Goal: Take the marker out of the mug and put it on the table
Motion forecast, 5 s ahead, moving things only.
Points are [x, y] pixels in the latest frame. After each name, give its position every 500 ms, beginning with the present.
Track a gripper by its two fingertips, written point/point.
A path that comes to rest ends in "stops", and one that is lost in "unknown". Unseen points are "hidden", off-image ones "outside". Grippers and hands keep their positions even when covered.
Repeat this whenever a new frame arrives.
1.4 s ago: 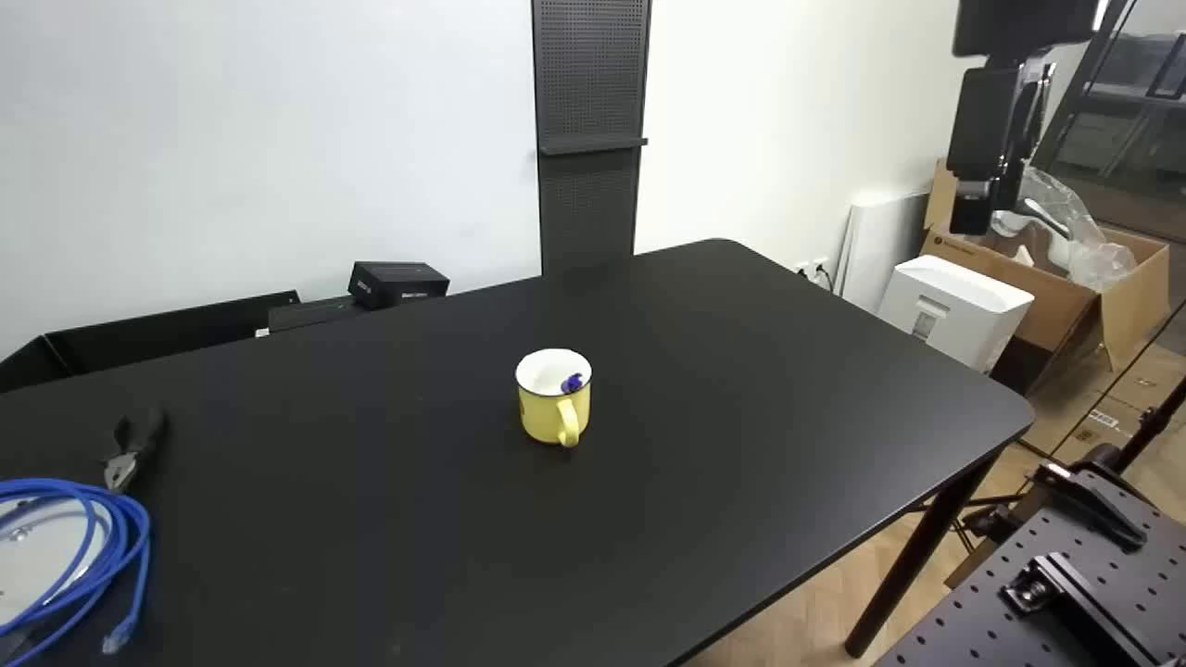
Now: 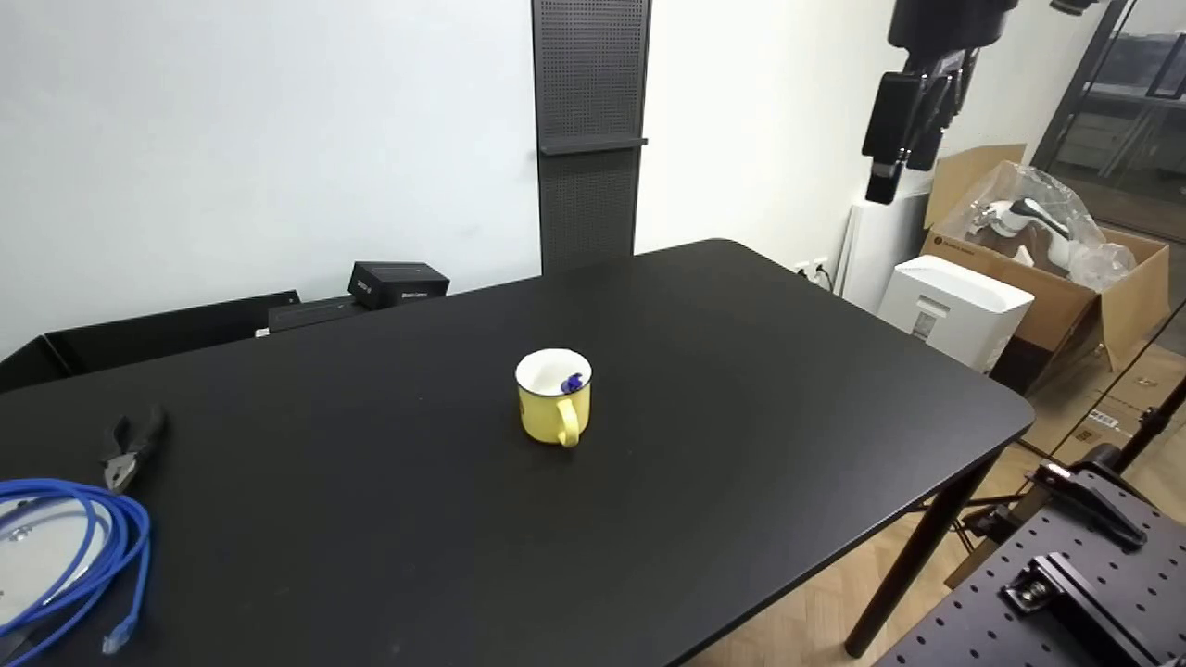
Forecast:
black robot gripper: [878, 200]/[919, 167] [761, 187]/[807, 150] [700, 213]/[744, 175] [685, 253]/[724, 212] [615, 328]/[647, 276] [558, 359]/[591, 306] [557, 374]/[592, 322] [563, 384]/[594, 336] [570, 392]/[595, 350] [578, 400]/[597, 364] [581, 394]/[592, 373]

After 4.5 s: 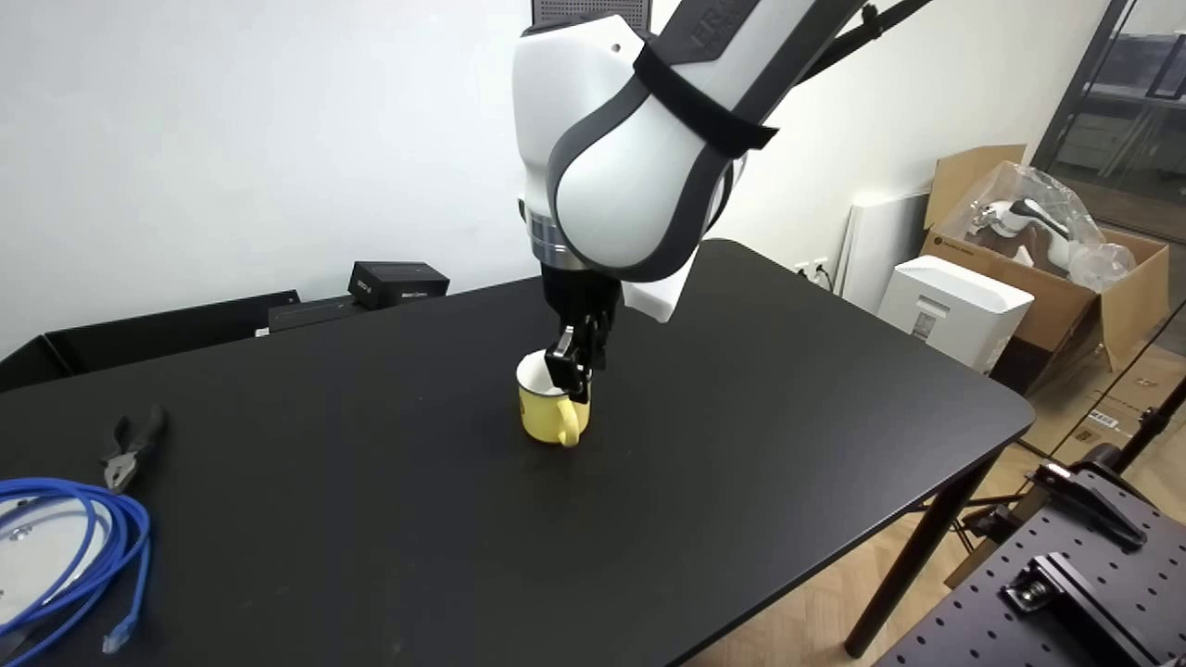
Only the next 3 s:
white marker with blue cap: [561, 398] [563, 397] [572, 366] [585, 320] [601, 326] [619, 378] [636, 422]
black robot gripper: [578, 400]/[597, 365] [581, 393]/[591, 373] [589, 357]/[597, 344] [601, 307]/[608, 295] [618, 286]/[629, 271] [641, 289]/[657, 269] [662, 293]/[682, 267]

